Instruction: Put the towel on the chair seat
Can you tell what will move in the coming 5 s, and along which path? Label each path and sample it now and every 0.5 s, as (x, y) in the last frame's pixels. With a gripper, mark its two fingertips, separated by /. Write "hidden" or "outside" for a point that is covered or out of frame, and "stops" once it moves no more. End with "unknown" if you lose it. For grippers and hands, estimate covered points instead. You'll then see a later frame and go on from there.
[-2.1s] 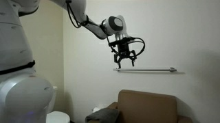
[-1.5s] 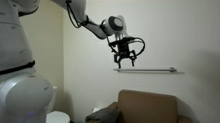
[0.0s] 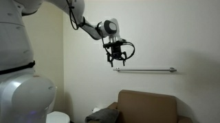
gripper: (124, 66)/(113, 67) (118, 63)/(108, 64) (115, 62)/(106, 63) (113, 61)/(104, 62) (112, 63)/(104, 64) (109, 64)/(101, 65) (106, 68)/(99, 68) (105, 73)/(98, 73) (104, 78)/(97, 78) (104, 78)/(97, 79) (103, 84)/(96, 84)

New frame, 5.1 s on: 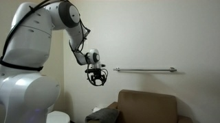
gripper: (103, 86)/(96, 85) (102, 92)/(95, 91) (101, 98)/(94, 97) (99, 104)/(92, 103) (101, 108)/(93, 106) (101, 111)/(94, 110) (99, 114)/(93, 112) (98, 117)/(93, 115) (96, 117)/(94, 117) (95, 117)/(94, 117) (94, 117)/(93, 117)

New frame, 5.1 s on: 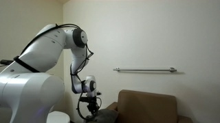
gray towel: (103, 116) (102, 116) (102, 114) (103, 113) (103, 111) (103, 110) (105, 111) (109, 110) (114, 111) (119, 113) (124, 115)
gripper: (94, 117)/(93, 117) (95, 114)/(94, 113) (96, 110)/(95, 109) (96, 105)/(96, 105) (98, 102)/(97, 102) (98, 102)/(97, 102) (101, 102)/(100, 102) (106, 102)/(105, 101) (113, 101)/(112, 101) (118, 103)/(117, 103) (123, 106)/(121, 106)

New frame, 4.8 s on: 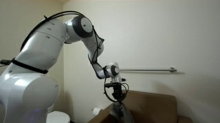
gray towel: (122, 114) (128, 116) (135, 119) (136, 121) (135, 122) (134, 122) hidden hidden hidden hidden hidden
gripper: (121, 105)/(120, 105) (127, 108)/(126, 108) (136, 112)/(134, 112) (136, 117)/(135, 117) outside/(134, 122) outside outside/(132, 122) outside/(130, 120) outside/(127, 122) outside/(123, 122) outside/(121, 120)

